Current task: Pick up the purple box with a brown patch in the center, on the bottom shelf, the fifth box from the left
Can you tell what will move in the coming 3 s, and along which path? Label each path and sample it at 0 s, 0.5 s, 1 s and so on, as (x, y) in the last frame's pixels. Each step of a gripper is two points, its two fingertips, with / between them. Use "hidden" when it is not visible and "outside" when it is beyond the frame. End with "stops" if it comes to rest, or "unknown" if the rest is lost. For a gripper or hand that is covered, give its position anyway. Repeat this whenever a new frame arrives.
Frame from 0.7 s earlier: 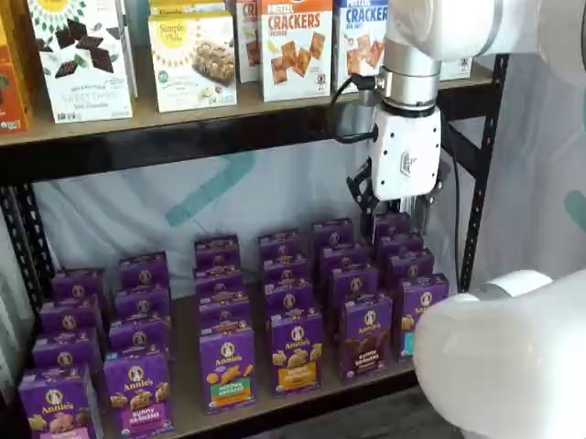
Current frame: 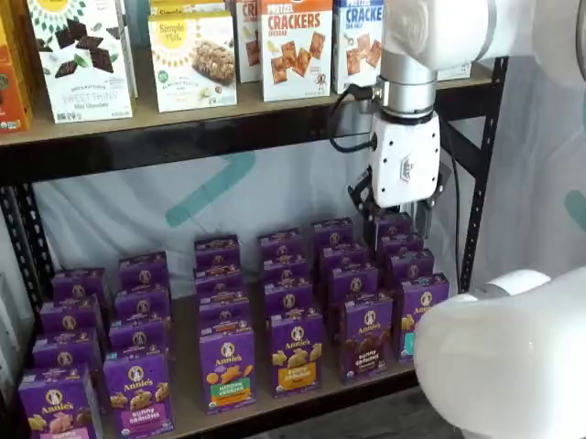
white robot gripper with black fingers: (375, 251)/(426, 239) (368, 275)/(416, 263) (358, 293)/(403, 280) (350, 304)/(393, 292) (345, 311)/(387, 301) stops

